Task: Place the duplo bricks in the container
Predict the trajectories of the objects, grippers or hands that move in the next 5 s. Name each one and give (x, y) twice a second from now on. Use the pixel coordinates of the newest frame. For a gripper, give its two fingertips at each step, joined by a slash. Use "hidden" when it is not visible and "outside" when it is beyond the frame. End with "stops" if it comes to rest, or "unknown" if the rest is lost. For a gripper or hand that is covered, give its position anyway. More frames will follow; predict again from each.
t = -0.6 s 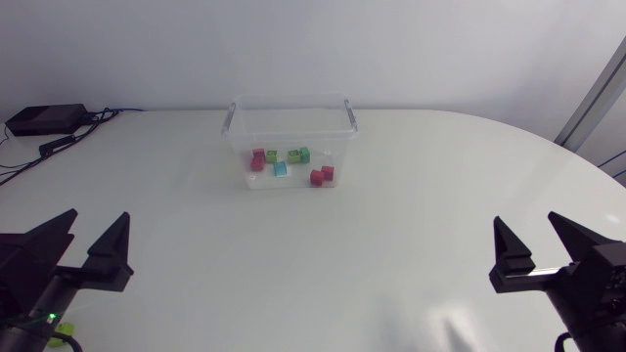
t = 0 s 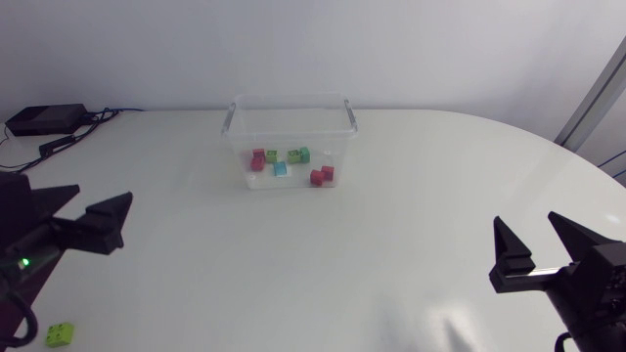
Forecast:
lime green duplo brick: (60, 334) (60, 334) (60, 334) (59, 333) (57, 330) (55, 328) (56, 325) (52, 286) (115, 201) (180, 145) (243, 93)
robot's left gripper: (84, 192)/(139, 202) outside/(56, 226) (4, 300)/(60, 300) (24, 344)/(74, 338) (39, 350)/(85, 343) (51, 329)/(66, 326) (51, 325)/(67, 323) (47, 288)/(62, 287) (110, 202)/(123, 203) (174, 145)/(186, 146) (238, 93)/(249, 94)

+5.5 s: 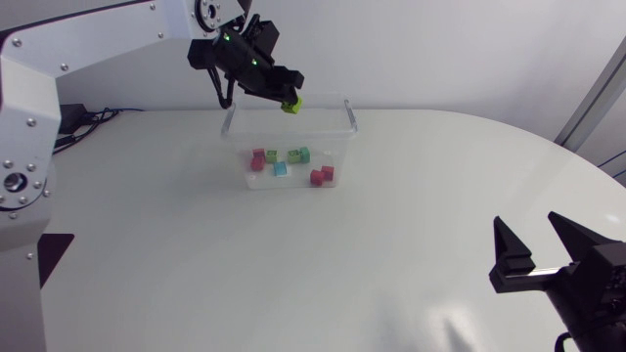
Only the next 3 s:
lime green duplo brick: (291, 104) (257, 160) (255, 181) stops
robot's left gripper: (284, 104)/(295, 105) (264, 97)/(295, 103) (257, 105)/(291, 113) (178, 113)/(217, 121) (90, 155)/(138, 160) (81, 197)/(134, 206) (79, 212)/(135, 218)

